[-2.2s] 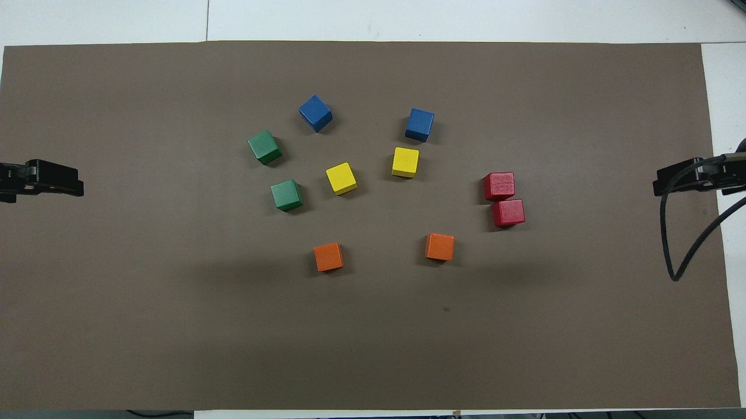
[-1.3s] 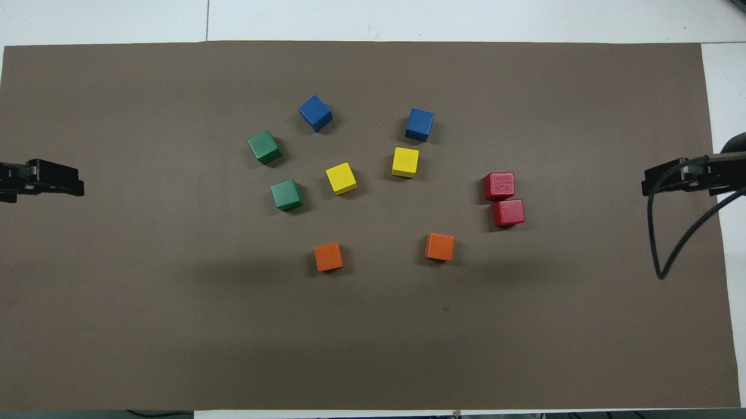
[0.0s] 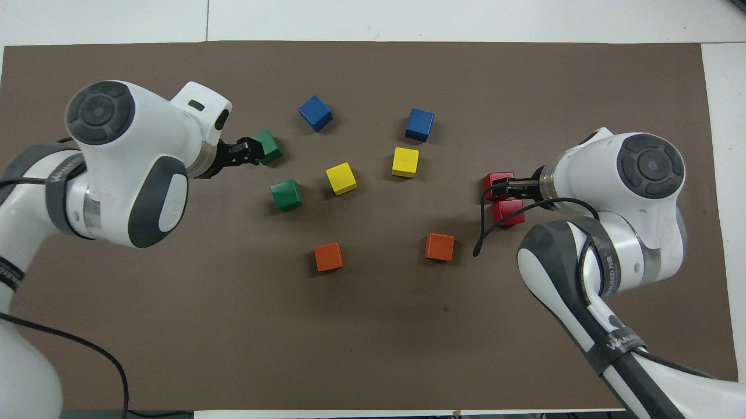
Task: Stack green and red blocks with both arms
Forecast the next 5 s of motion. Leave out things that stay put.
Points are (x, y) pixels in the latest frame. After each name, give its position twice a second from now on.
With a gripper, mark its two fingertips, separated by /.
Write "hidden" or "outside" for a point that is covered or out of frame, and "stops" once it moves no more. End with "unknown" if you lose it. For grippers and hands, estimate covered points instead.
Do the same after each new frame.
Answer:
green block: (286, 196) (286, 196) (286, 196) (286, 196) (282, 194) (230, 178) (120, 196) (96, 210) (100, 213) stops
red block: (508, 213) (508, 213) (508, 213) (508, 213) (510, 211) (531, 197) (586, 185) (597, 189) (595, 197) stops
robot's left gripper: (276, 161)/(234, 173) (295, 167)/(256, 179) (303, 180)/(265, 192) (305, 183)/(271, 194) (299, 186)/(277, 193) (242, 168)/(218, 175) (117, 188)/(92, 191) (113, 205)/(89, 208) (117, 208)/(93, 209) (113, 209)/(90, 210) (117, 206)/(83, 208)
robot's right gripper: (547, 196)/(503, 193) (541, 196)/(498, 193) (536, 205)/(494, 203) (531, 216)/(490, 214) (523, 215)/(496, 214) (549, 198)/(524, 197) (618, 185)/(593, 186) (610, 191)/(586, 193) (612, 200)/(588, 201) (611, 202)/(587, 204) (623, 196)/(582, 200)

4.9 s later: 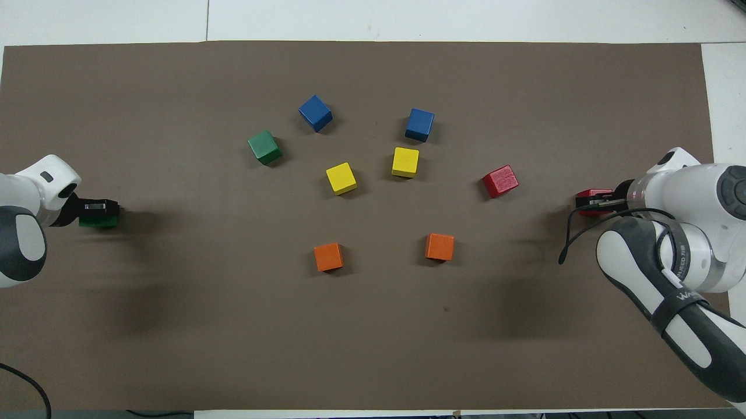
green block: (265, 147) (265, 147) (265, 147) (265, 147) (265, 147) (265, 147) (256, 147) (192, 141) (100, 166) (72, 193) (79, 206)
red block: (500, 182) (500, 182) (500, 182) (500, 182) (500, 182) (505, 181) (534, 174) (613, 172) (610, 185) (607, 190) (609, 194)
robot's left gripper: (115, 207)/(86, 209) (109, 179)/(65, 181) (214, 135)/(173, 154) (262, 124)/(229, 151) (268, 117)/(239, 145) (272, 129)/(247, 151) (270, 136)/(252, 151) (202, 125)/(180, 138) (104, 167)/(76, 168) (100, 195)/(73, 193) (99, 202)/(73, 200)
robot's right gripper: (623, 199)/(581, 202) (605, 164)/(559, 165) (532, 166)/(488, 168) (520, 172)/(479, 174) (521, 178)/(481, 180) (514, 186)/(483, 187) (561, 170)/(537, 170) (629, 182)/(603, 183) (623, 192)/(598, 193) (621, 198)/(596, 199) (624, 202)/(599, 203)

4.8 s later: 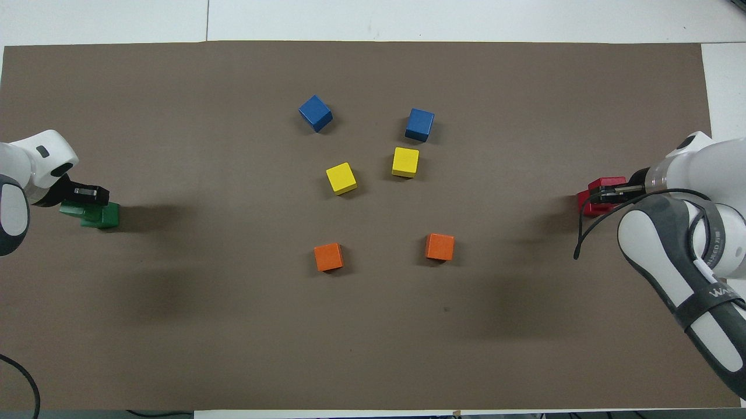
robot's left gripper: (102, 200)/(76, 198) (99, 203)/(74, 203) (100, 201)/(75, 201) (111, 206)/(70, 206) (101, 196)/(58, 195) (57, 175)/(6, 173) (31, 184)/outside (42, 194)/outside (61, 190)/(1, 192) (74, 185)/(14, 186) (71, 187)/(11, 187)
robot's right gripper: (623, 200)/(598, 200) (626, 202)/(601, 202) (626, 203)/(601, 204) (625, 204)/(601, 204) (625, 204)/(600, 204) (624, 204)/(599, 204) (625, 205)/(598, 205) (629, 206)/(594, 206) (632, 186)/(587, 186) (668, 178)/(613, 179) (713, 191)/(651, 192)

